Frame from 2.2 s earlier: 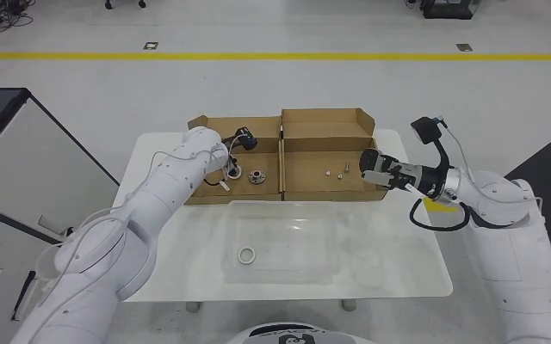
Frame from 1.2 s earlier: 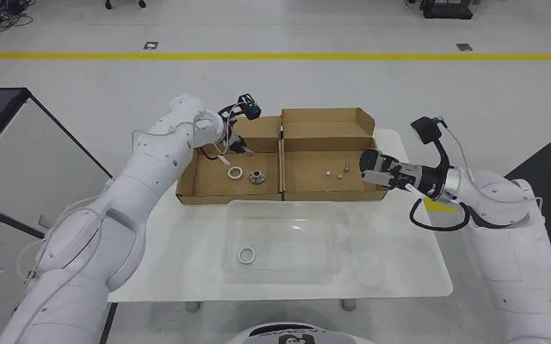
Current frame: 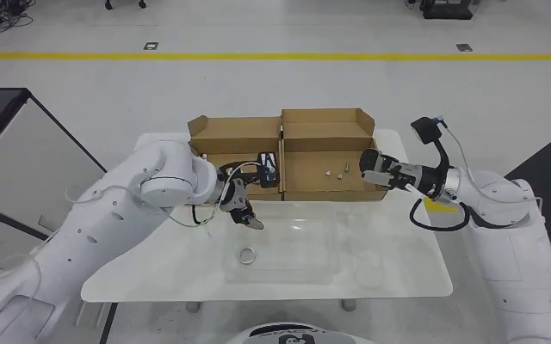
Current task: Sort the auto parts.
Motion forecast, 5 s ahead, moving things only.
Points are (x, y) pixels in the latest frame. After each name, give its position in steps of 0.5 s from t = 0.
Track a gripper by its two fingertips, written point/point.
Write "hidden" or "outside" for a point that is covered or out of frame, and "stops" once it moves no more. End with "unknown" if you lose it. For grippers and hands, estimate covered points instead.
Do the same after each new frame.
robot's left gripper: (253, 176)/(260, 231) (277, 209)/(269, 269) (273, 221)/(262, 272) (265, 235)/(261, 268) (255, 238)/(253, 265) (251, 236)/(250, 261) (252, 239)/(251, 263) (254, 234)/(253, 258) (254, 237)/(253, 262) (257, 240)/(255, 263) (257, 243)/(255, 264)

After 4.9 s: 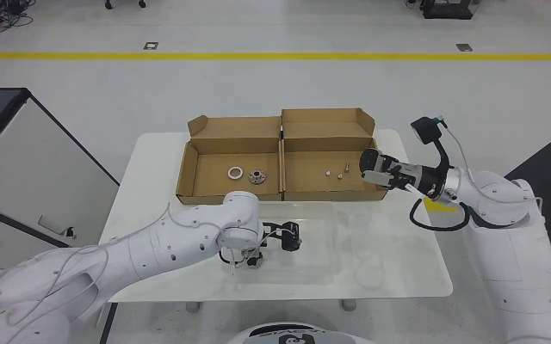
white metal ring: (255, 260) (256, 260) (256, 259) (260, 254) (269, 235) (274, 213) (279, 196) (273, 174) (250, 143) (226, 111) (164, 60)
robot's left gripper: (257, 243)/(256, 264) (256, 244)/(255, 264) (255, 247)/(255, 264) (260, 245)/(260, 245) (267, 236)/(267, 236) (270, 202)/(271, 202) (283, 178)/(283, 179) (276, 164)/(276, 165) (250, 127)/(250, 128) (232, 97)/(231, 98) (206, 60)/(205, 60)

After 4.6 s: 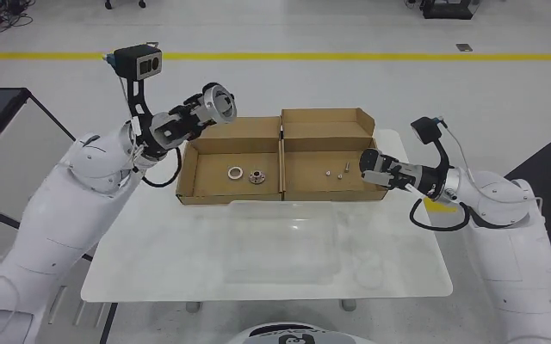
white metal ring: (221, 105) (150, 48) (164, 60) (179, 79) (133, 71) (189, 102) (159, 104) (184, 115) (237, 120) (252, 138) (243, 155)
robot's left gripper: (232, 97)/(231, 98) (186, 43)/(184, 43) (126, 14)/(124, 14) (218, 83)/(217, 83) (131, 44)/(130, 45) (226, 102)/(225, 102) (179, 89)/(178, 90) (172, 90)/(171, 91) (253, 124)/(253, 125) (256, 132)/(256, 132) (236, 154)/(236, 155)

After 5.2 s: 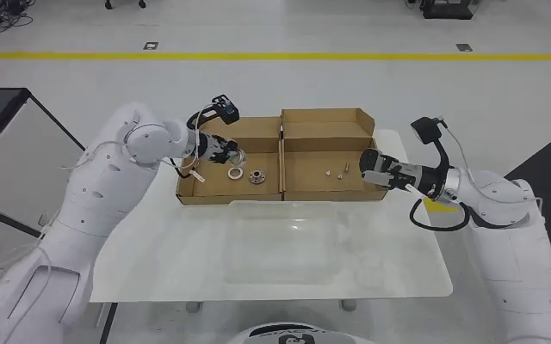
white metal ring: (238, 157) (226, 157) (213, 165) (206, 171) (205, 175) (207, 177) hidden hidden hidden hidden hidden
robot's left gripper: (235, 153)/(235, 154) (223, 152)/(223, 152) (211, 160)/(211, 161) (203, 164)/(203, 164) (201, 167)/(204, 172) (197, 141)/(220, 173) (239, 114)/(259, 153) (244, 145)/(260, 197) (247, 155)/(260, 211) stops

